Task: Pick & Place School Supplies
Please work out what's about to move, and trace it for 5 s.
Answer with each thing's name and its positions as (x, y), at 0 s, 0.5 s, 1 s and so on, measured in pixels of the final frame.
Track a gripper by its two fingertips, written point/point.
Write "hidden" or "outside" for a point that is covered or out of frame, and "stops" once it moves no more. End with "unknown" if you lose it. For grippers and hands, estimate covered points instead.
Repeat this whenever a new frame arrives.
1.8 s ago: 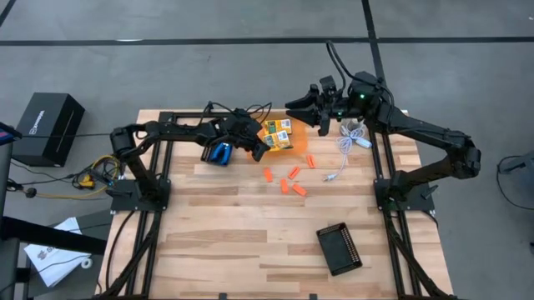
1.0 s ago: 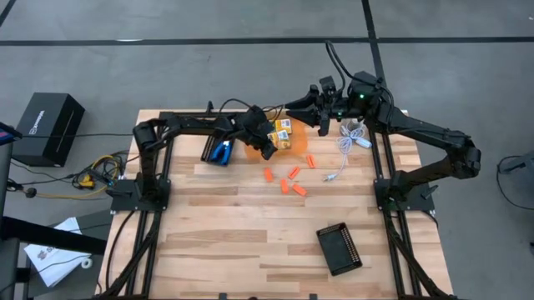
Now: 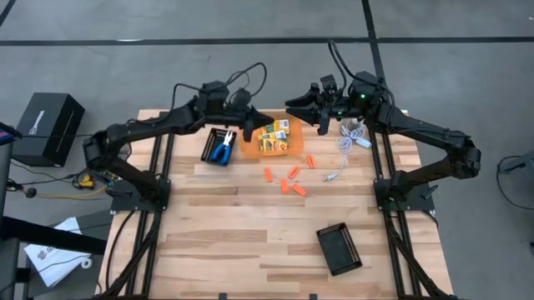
robot's left gripper: (274, 121)/(274, 121) (272, 147)/(272, 147) (270, 143)/(270, 143) (267, 131)/(267, 131) (263, 139)/(263, 139) (262, 139)/(262, 139) (263, 139)/(263, 139) (263, 139)/(263, 139) (263, 139)/(263, 139) (260, 146)/(260, 146) (260, 145)/(260, 145)
robot's right gripper: (287, 109)/(286, 104) (285, 108)/(285, 103) (297, 125)/(301, 120) (302, 171)/(303, 171) (300, 188)/(300, 188) (297, 193)/(297, 193) (297, 187)/(297, 187) (297, 188)/(297, 188) (301, 184)/(301, 184) (302, 175)/(302, 175) (297, 168)/(299, 167)

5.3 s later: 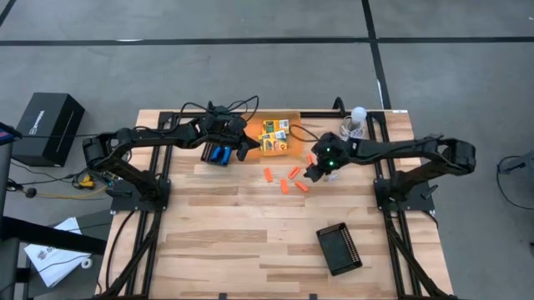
orange eraser: (301, 186) hidden hidden hidden hidden (302, 188) (303, 189) (301, 189) hidden hidden (338, 245)
robot's right gripper: (303, 175)/(308, 172) (304, 178)/(310, 173) (295, 186)/(301, 180) (295, 189)/(301, 183) (296, 186)/(301, 181) (296, 185)/(301, 179) (297, 191)/(302, 185) (297, 187)/(298, 186) (300, 185)/(300, 185) (332, 225)/(332, 224) (331, 247)/(332, 246)

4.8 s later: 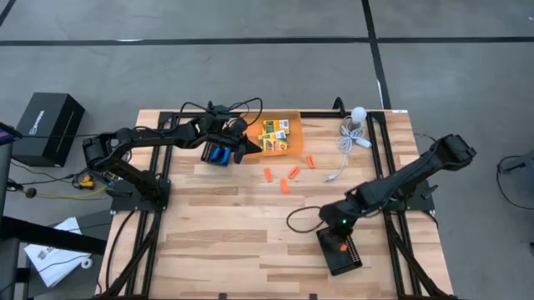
orange eraser: (341, 244) (333, 247) (330, 250) stops
robot's right gripper: (333, 244)/(333, 243) (326, 249)/(332, 243) (312, 222)/(315, 219) (313, 169)/(313, 169) (306, 162)/(306, 162) (308, 155)/(308, 155) (311, 159)/(311, 159) (310, 162)/(310, 162) (313, 161)/(313, 161) (317, 159)/(317, 159) (318, 158)/(318, 158)

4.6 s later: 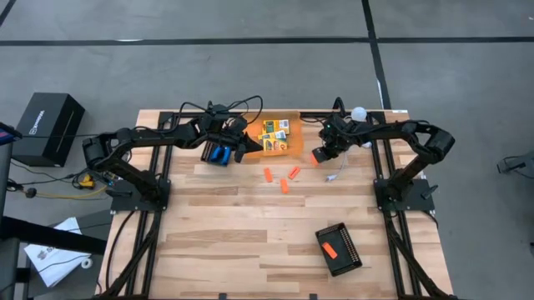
robot's right gripper: (317, 159)/(317, 159) (318, 158)/(318, 158) (322, 142)/(322, 142) (318, 144)/(323, 143) (311, 151)/(318, 149) (311, 157)/(318, 154) (312, 155)/(319, 152) (314, 158)/(322, 155) (312, 160)/(320, 157) (310, 162)/(318, 160) (313, 163)/(318, 162)

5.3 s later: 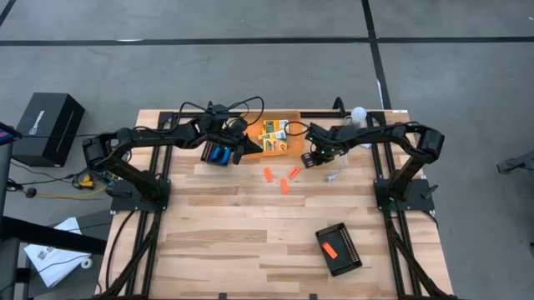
orange eraser: (311, 159) (305, 153) (310, 159) (326, 213) (338, 253) hidden (336, 262) stops
robot's left gripper: (263, 151)/(263, 151) (263, 151)/(263, 151) (263, 151)/(263, 151) (263, 150)/(263, 150) (263, 150)/(263, 150) (263, 150)/(263, 150) (264, 149)/(264, 149) (267, 144)/(267, 144) stops
robot's right gripper: (314, 164)/(316, 163) (303, 154)/(304, 154) (311, 164)/(311, 164) (334, 224)/(335, 223) (342, 263)/(343, 262) (336, 262)/(342, 258) (325, 240)/(332, 234) (314, 184)/(320, 180) (301, 169)/(301, 169) (289, 173)/(289, 173) (296, 167)/(296, 167)

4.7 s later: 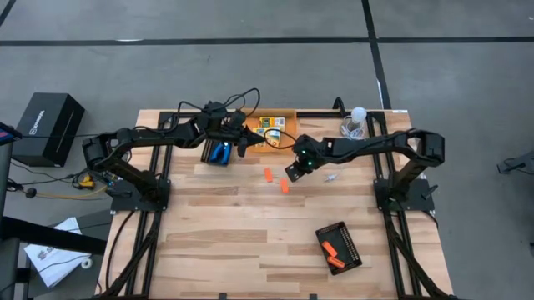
robot's right gripper: (290, 172)/(290, 172) (299, 170)/(299, 170) (295, 170)/(295, 170) (295, 171)/(295, 171) (296, 170)/(296, 170) (296, 171)/(296, 171) (295, 174)/(295, 174) (298, 178)/(298, 178) (302, 181)/(302, 181) (306, 187)/(306, 187) (308, 169)/(309, 168)

